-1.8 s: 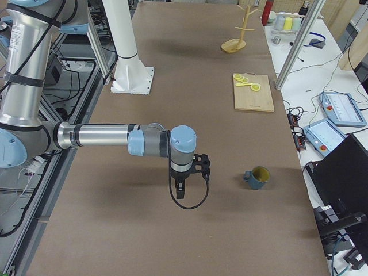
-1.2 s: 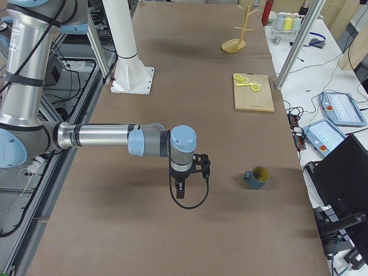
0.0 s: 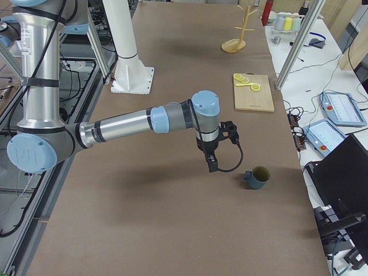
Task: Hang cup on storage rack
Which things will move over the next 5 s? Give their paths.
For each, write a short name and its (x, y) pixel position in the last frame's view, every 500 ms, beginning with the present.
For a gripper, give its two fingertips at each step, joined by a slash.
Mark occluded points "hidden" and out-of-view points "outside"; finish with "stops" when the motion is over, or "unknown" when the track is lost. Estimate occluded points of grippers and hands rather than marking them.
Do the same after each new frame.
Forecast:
blue cup with yellow inside: (258, 178) (258, 178) (258, 178) (258, 178) (258, 178) (258, 178) (257, 177) (256, 177) (256, 178) (259, 174) (260, 162)
robot's right gripper: (206, 153)/(213, 171) (228, 157)/(238, 173) (252, 163)/(266, 179) (256, 168)/(269, 184) (260, 168)/(272, 184) (261, 171)/(269, 185) (260, 177)/(266, 187) (261, 181)/(263, 184) (263, 182)/(263, 183) (265, 179)/(265, 180) (262, 168)/(261, 169)

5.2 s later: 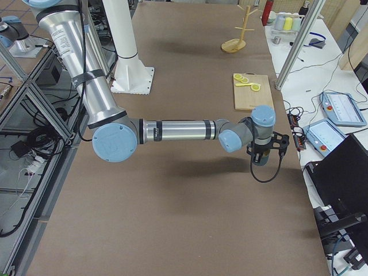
blue cup with yellow inside: (260, 155) (247, 135) (234, 115) (220, 95) (209, 83) (201, 75) stops
robot's right gripper: (259, 159)/(259, 159) (249, 131)/(249, 131) (230, 109)/(230, 110) (216, 96)/(215, 96) (204, 82)/(203, 82) (195, 73)/(194, 74) (196, 70)/(195, 70) (197, 70)/(196, 70) (201, 69)/(196, 70) (214, 71)/(201, 75) (224, 88)/(213, 95)

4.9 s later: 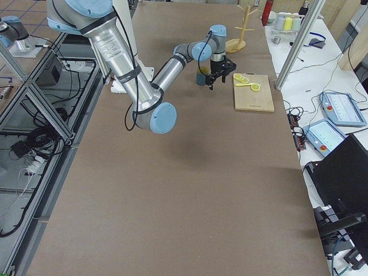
robot's left gripper: outside outside (214, 5)/(210, 9) (214, 21)/(209, 26) (211, 40)/(205, 44) (208, 55)/(202, 60) (207, 62)/(200, 67) (208, 69)/(201, 73) (208, 71)/(202, 74) stops
robot's right gripper: (223, 85)/(212, 91) (227, 111)/(221, 121) (225, 144)/(224, 160) (206, 179)/(207, 199) (195, 199)/(195, 222) stops

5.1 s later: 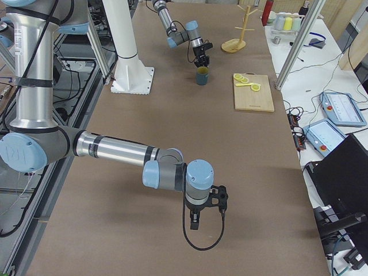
blue cup with yellow inside: (202, 76) (202, 76) (201, 75) (201, 74) (202, 71) (206, 66) (211, 59) (220, 45) (233, 33) (247, 22) (250, 19)
robot's left gripper: (207, 73)/(204, 75) (207, 73)/(204, 75) (206, 74)/(204, 75) (205, 74)/(205, 75) (206, 73)/(205, 74) (207, 70)/(207, 71) (210, 66)/(210, 65) (215, 56)/(215, 56) (229, 43)/(229, 43) (242, 33)/(242, 33) (244, 30)/(244, 29)

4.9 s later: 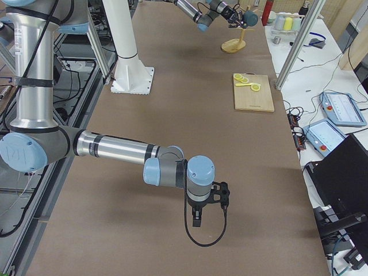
robot's left gripper: (244, 30)/(245, 29) (242, 30)/(242, 30) (241, 30)/(242, 29) (240, 30)/(240, 29) (240, 30)/(240, 30) (236, 32)/(241, 25) (233, 31)/(241, 21) (230, 26)/(239, 14) (224, 20)/(230, 7) (218, 22)/(218, 14) (217, 22)/(213, 21)

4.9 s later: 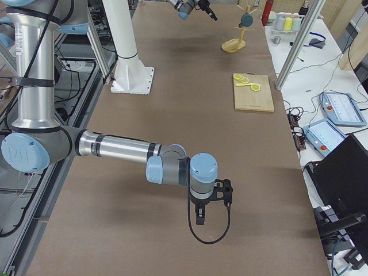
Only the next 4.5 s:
robot's left gripper: (217, 22)/(214, 20) (218, 19)/(213, 22) (223, 8)/(218, 16) outside/(223, 4) outside/(224, 2) outside outside/(214, 2) outside/(210, 3) outside/(204, 2) outside/(204, 2)

